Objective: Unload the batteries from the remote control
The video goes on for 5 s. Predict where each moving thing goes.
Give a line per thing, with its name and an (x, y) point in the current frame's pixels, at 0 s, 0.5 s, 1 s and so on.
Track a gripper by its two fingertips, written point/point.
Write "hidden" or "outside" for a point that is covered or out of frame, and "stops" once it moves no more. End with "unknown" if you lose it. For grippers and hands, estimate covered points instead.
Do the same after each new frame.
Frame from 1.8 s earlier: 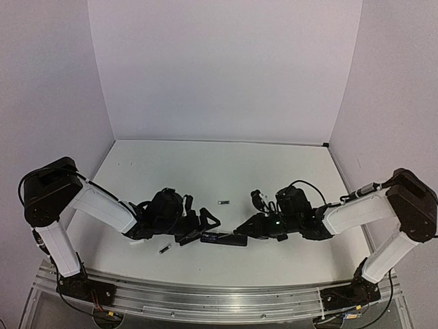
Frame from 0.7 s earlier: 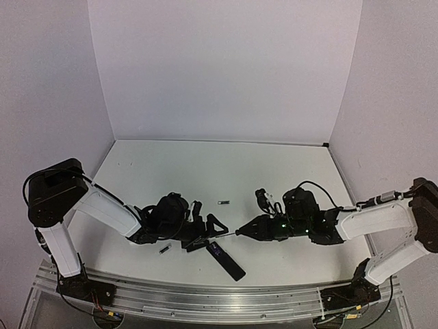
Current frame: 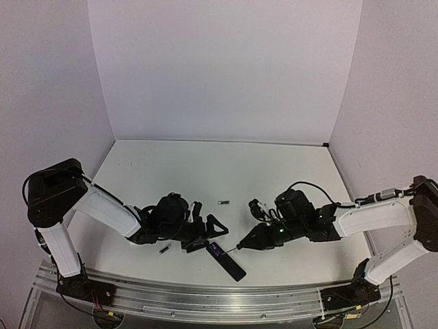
black remote control: (226, 261) (228, 254) (229, 252) (230, 252) (230, 252) (230, 252) (232, 252) (233, 253) (233, 253) (233, 252) (234, 247)
dark purple battery: (217, 249) (216, 247) (216, 247) (216, 247) (216, 247) (216, 252) (219, 257) (220, 259) (220, 259) (219, 259) (221, 255)
dark purple battery: (215, 251) (215, 250) (215, 250) (215, 250) (216, 250) (216, 255) (219, 259) (222, 261) (222, 261) (221, 261) (223, 257)
black and yellow screwdriver: (246, 244) (247, 238) (258, 232) (275, 227) (292, 222) (298, 224) (301, 225) (303, 226) (303, 228) stops
robot's left gripper: (208, 244)/(227, 232) (207, 242)/(226, 231) (206, 244)/(225, 233) (200, 242)/(222, 236) (232, 230)/(246, 248) (231, 240)/(240, 262) (243, 243)/(246, 251) (234, 222)/(238, 226) (228, 227)/(242, 242) (230, 243)/(240, 257) (234, 243)/(240, 250)
robot's right gripper: (242, 244)/(244, 244) (236, 243)/(239, 243) (238, 220)/(240, 220) (256, 220)/(259, 220) (285, 221)/(288, 221) (294, 224)/(296, 224) (297, 224)/(299, 225) (298, 225)/(301, 225) (299, 226)/(302, 227) stops

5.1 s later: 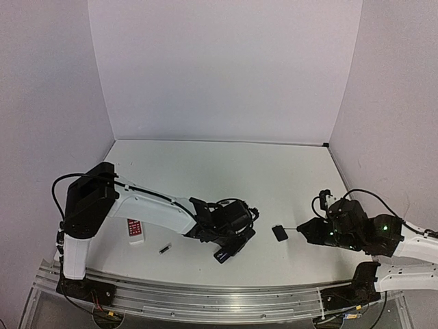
black remote control: (235, 245) (214, 217) (198, 198) (206, 191) (213, 177) (228, 209) (220, 231) stops
dark purple battery: (221, 254) (207, 230) (197, 214) (197, 209) (191, 220) (190, 225) (190, 225) hidden hidden (190, 225) (190, 225)
dark purple battery: (223, 256) (209, 231) (199, 214) (203, 208) (209, 193) (225, 223) (220, 243) (220, 243) (220, 243) (217, 243) (213, 242)
black and yellow screwdriver: (305, 229) (306, 228) (307, 227) (308, 225) (308, 225) (305, 227) (277, 233) (253, 234) (246, 235) (243, 236) (239, 238)
robot's left gripper: (234, 238)/(241, 244) (217, 203)/(225, 205) (194, 190)/(199, 190) (209, 188)/(210, 188) (210, 168)/(212, 168) (228, 195)/(237, 195) (214, 230)/(224, 229) (195, 230)/(219, 225) (200, 224)/(217, 221) (211, 227)/(222, 225) (212, 227)/(218, 226)
robot's right gripper: (301, 228)/(304, 228) (302, 227)/(305, 227) (302, 226)/(305, 227) (304, 224)/(307, 224) (304, 223)/(307, 224) (303, 226)/(306, 226) (275, 231)/(278, 231) (250, 233)/(253, 233) (242, 234)/(244, 234) (239, 236)/(241, 235) (236, 238)/(238, 237)

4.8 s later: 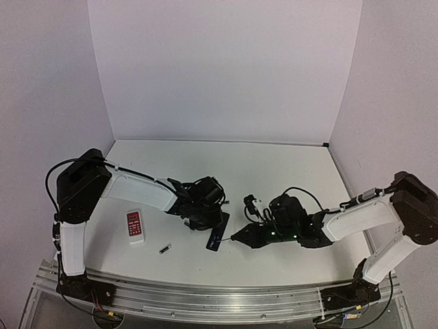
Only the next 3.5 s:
black remote control: (218, 232) (217, 231) (217, 231) (217, 231) (218, 234) (219, 245) (213, 241) (221, 232)
dark purple battery: (214, 243) (212, 240) (204, 236) (197, 234) (197, 234) hidden hidden (197, 234)
black and yellow screwdriver: (240, 236) (237, 241) (247, 238) (265, 231) (303, 214) (305, 223) (305, 226) (306, 228)
robot's left gripper: (213, 227)/(219, 226) (212, 227)/(216, 226) (212, 227)/(217, 226) (212, 227)/(222, 224) (208, 239)/(233, 234) (223, 250)/(247, 246) (213, 245)/(238, 244) (155, 203)/(180, 194)
robot's right gripper: (236, 236)/(239, 235) (234, 239)/(236, 238) (233, 229)/(234, 228) (258, 229)/(261, 229) (303, 211)/(306, 212) (304, 223)/(312, 226) (296, 216)/(315, 218) (291, 220)/(313, 220)

